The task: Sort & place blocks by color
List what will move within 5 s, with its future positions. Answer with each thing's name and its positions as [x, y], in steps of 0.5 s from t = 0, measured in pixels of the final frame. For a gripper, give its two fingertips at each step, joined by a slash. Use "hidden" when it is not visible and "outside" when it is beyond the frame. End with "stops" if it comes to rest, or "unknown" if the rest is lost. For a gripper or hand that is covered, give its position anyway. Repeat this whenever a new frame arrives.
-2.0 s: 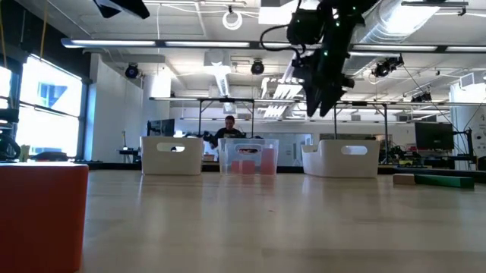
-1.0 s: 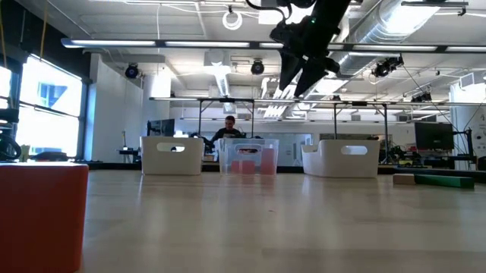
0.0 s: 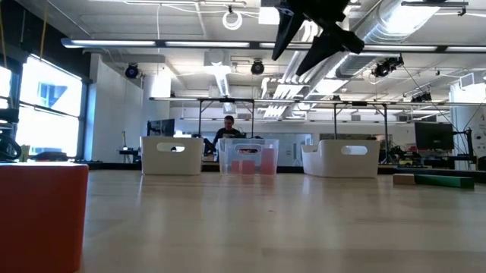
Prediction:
robot's left gripper: outside outside outside outside outside outside [66, 21]/outside [133, 4]/outside [136, 14]/outside [143, 25]/outside [144, 27]/outside
robot's right gripper: [274, 61]/[296, 75] [277, 46]/[301, 64] [281, 33]/[306, 53] [282, 29]/[307, 51] [282, 36]/[307, 57] [267, 31]/[293, 56] outside/[212, 24] outside outside outside/[106, 56] [34, 103]/[55, 136]

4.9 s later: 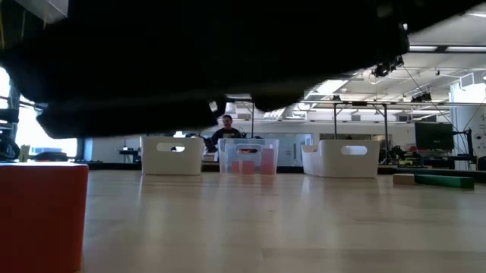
red block: [40, 219] [40, 219] [41, 217] [44, 196] [44, 148] [125, 141] [185, 125] [214, 106] [237, 105] [254, 124] [258, 141]
robot's left gripper: [144, 26]/outside [144, 27]/outside [143, 28]/[153, 1] [142, 29]/[152, 2] [138, 31]/[149, 4] [142, 35]/[153, 13] [157, 48]/[168, 37] [157, 51]/[168, 48] [157, 54]/[166, 54] [158, 59]/[168, 56] [163, 56]/[173, 53]
robot's right gripper: [35, 56]/[53, 111] [32, 137]/[60, 150] outside outside/[4, 233] outside/[12, 178] [97, 150]/[118, 153] [168, 137]/[181, 138] [211, 100]/[219, 100] [228, 112]/[236, 112] [247, 132]/[254, 132] [249, 145]/[258, 146]

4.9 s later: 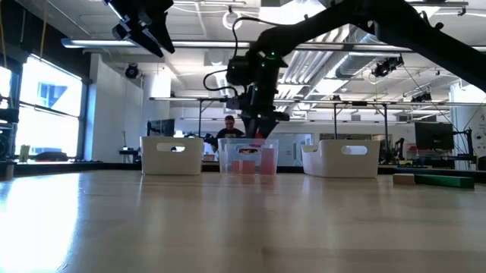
red block: [259, 139] [249, 157] [243, 168] stops
robot's right gripper: [249, 145]/[258, 146] [246, 129]/[257, 131] [264, 108]/[273, 106] [269, 95]/[276, 91] [322, 91]/[332, 86] [363, 97]/[378, 93] [382, 97]/[397, 93] [418, 99]/[436, 93] [440, 111]/[462, 106] [455, 144]/[480, 140] [449, 170]/[474, 168]

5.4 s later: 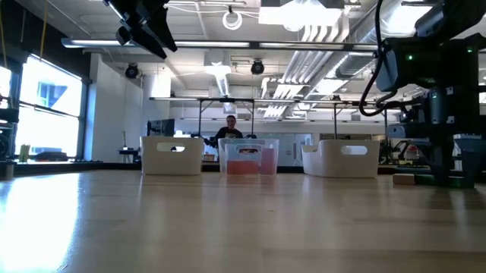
long green block: [444, 181] [444, 181] [431, 166] [378, 114] [305, 67] [245, 61] [224, 61] [219, 63] [212, 58] [208, 54] [209, 55]
plain wooden block: [404, 179] [405, 180] [390, 179] stops
robot's left gripper: [167, 58]/[176, 52] [167, 57]/[176, 51] [171, 54]/[180, 48] [174, 54]/[182, 44] [176, 51]/[184, 34] [175, 56]/[188, 39] [180, 72]/[195, 57] [187, 71]/[202, 53] [196, 64]/[210, 45] [201, 68]/[214, 50] [205, 62]/[212, 52]
robot's right gripper: [443, 186]/[469, 185] [448, 188]/[459, 188] [433, 172]/[443, 172] [378, 119]/[387, 121] [305, 71]/[311, 74] [249, 67]/[253, 68] [222, 69]/[225, 69] [224, 71]/[227, 72] [222, 71]/[226, 71] [211, 62]/[215, 64] [212, 63]/[216, 64]

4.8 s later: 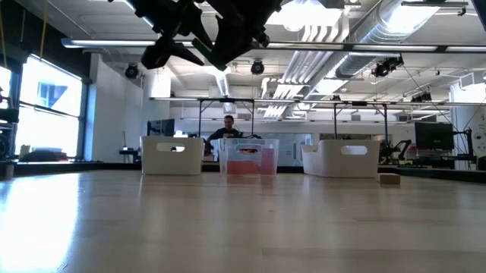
long green block: [209, 55] [210, 55] [210, 56] [196, 76] [182, 96] [175, 128] [171, 136] hidden hidden hidden hidden
plain wooden block: [389, 179] [389, 179] [389, 179] [389, 179] [389, 179] [389, 179] [389, 179] [389, 179] [389, 179] [388, 179] [376, 174]
robot's left gripper: [204, 64]/[214, 51] [210, 57]/[212, 54] [210, 57]/[212, 54] [198, 71]/[200, 69] [181, 95]/[183, 94] [172, 129]/[173, 128] [169, 132]/[173, 132] [170, 127]/[177, 126] [182, 103]/[189, 101] [191, 94]/[198, 91] [193, 93]/[200, 90]
robot's right gripper: [212, 63]/[216, 64] [213, 63]/[217, 64] [211, 63]/[219, 66] [225, 75]/[241, 82] [256, 92]/[274, 95] [297, 107]/[312, 105] [332, 109]/[342, 105] [368, 127]/[375, 118] [383, 128]/[403, 123] [372, 157]/[399, 157] [376, 177]/[404, 179]

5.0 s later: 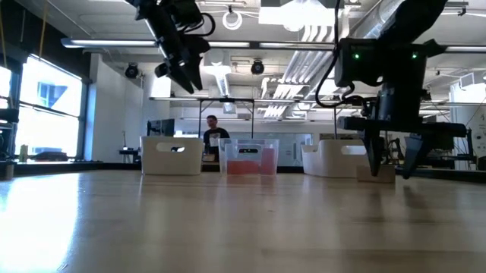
plain wooden block: [376, 174] [371, 171] [365, 168] [350, 150] [327, 120] [333, 127] hidden hidden hidden hidden hidden
robot's left gripper: [193, 93]/[200, 90] [198, 90]/[205, 87] [197, 90]/[204, 87] [201, 86]/[208, 82] [196, 74]/[202, 68] [187, 77]/[193, 69] [168, 71]/[172, 61] [147, 65]/[147, 53] [129, 64]/[124, 50] [127, 76]/[121, 61] [128, 79]/[123, 66]
robot's right gripper: [376, 177]/[404, 179] [370, 175]/[393, 175] [370, 182]/[385, 183] [341, 161]/[344, 161] [320, 124]/[323, 125] [329, 133]/[335, 134] [316, 121]/[326, 124] [287, 91]/[298, 97] [264, 54]/[274, 64] [292, 16]/[301, 26] [344, 20]/[347, 32]

